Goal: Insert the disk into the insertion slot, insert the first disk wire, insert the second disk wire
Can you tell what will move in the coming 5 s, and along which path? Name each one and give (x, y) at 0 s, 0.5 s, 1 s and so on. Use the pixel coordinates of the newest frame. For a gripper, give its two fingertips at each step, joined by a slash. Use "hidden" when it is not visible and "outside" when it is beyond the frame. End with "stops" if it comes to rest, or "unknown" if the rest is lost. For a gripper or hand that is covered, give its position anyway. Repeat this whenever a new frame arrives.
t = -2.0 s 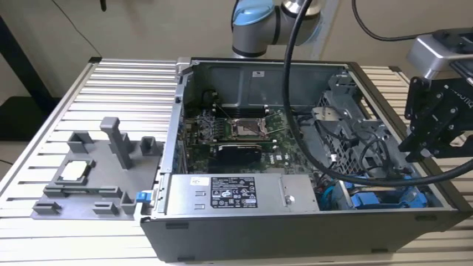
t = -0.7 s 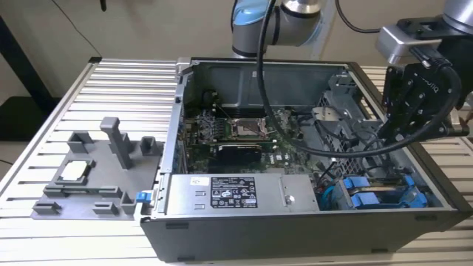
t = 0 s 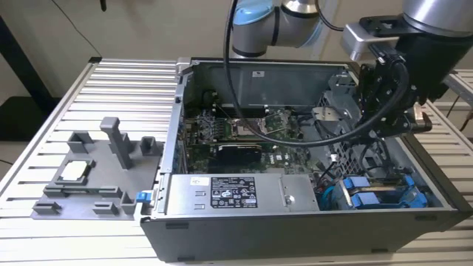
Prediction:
gripper: (363, 133)/(368, 141) (355, 133)/(360, 141) (349, 134)/(354, 142) (350, 136)/(355, 144) (348, 137)/(353, 144) (349, 138)/(353, 146) (349, 138)/(353, 146) (350, 140)/(352, 144) stops

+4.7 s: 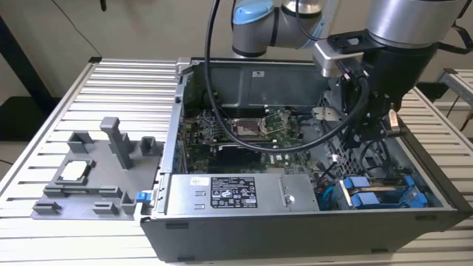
black disk cable: (335, 134) (338, 135) (342, 137) (346, 139) (350, 142) (353, 144) (354, 145) stops
gripper: (350, 141)/(352, 144) (354, 143)/(356, 146) (359, 148)/(361, 151) (364, 153)/(366, 156) (370, 159)/(372, 162) (376, 164)/(378, 168) (379, 166)/(381, 169) stops

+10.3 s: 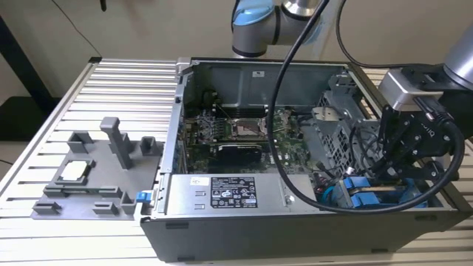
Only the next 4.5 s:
gripper: (380, 171)/(382, 174) (380, 171)/(382, 174) (380, 171)/(382, 175) (379, 172)/(381, 175) (379, 173)/(381, 176) (378, 171)/(382, 178) (380, 169)/(384, 176) (384, 164)/(389, 171) (390, 156)/(395, 164) (393, 153)/(398, 161)

